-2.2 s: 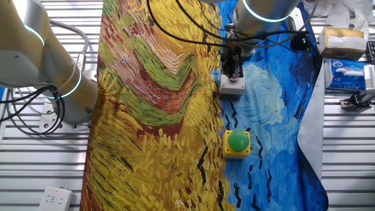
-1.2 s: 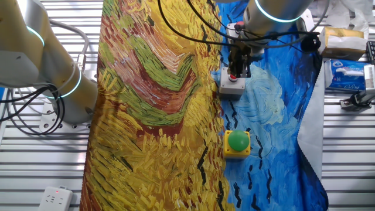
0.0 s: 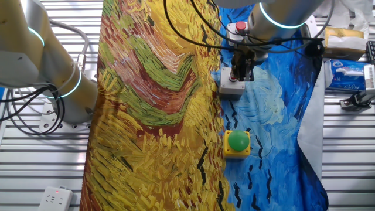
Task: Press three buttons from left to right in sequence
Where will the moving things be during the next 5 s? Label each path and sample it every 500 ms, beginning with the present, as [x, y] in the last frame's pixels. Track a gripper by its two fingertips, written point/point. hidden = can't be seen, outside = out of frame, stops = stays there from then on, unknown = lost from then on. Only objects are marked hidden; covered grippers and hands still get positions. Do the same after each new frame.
gripper: [232, 75]/[232, 75] [234, 76]/[234, 76] [234, 76]/[234, 76] [234, 73]/[234, 73] [233, 70]/[233, 70] [235, 59]/[235, 59] [237, 52]/[237, 52] [238, 44]/[238, 44] [242, 34]/[242, 34] [244, 25]/[244, 25] [244, 25]/[244, 25]

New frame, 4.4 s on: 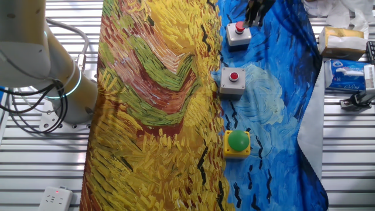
gripper: [244, 27]/[244, 27] [244, 25]/[244, 25] [242, 23]/[242, 23] [241, 25]/[241, 25] [241, 26]/[241, 26] [241, 27]/[241, 27] [243, 22]/[243, 22] [243, 22]/[243, 22] [243, 26]/[243, 26] [240, 33]/[240, 33] [239, 36]/[239, 36]

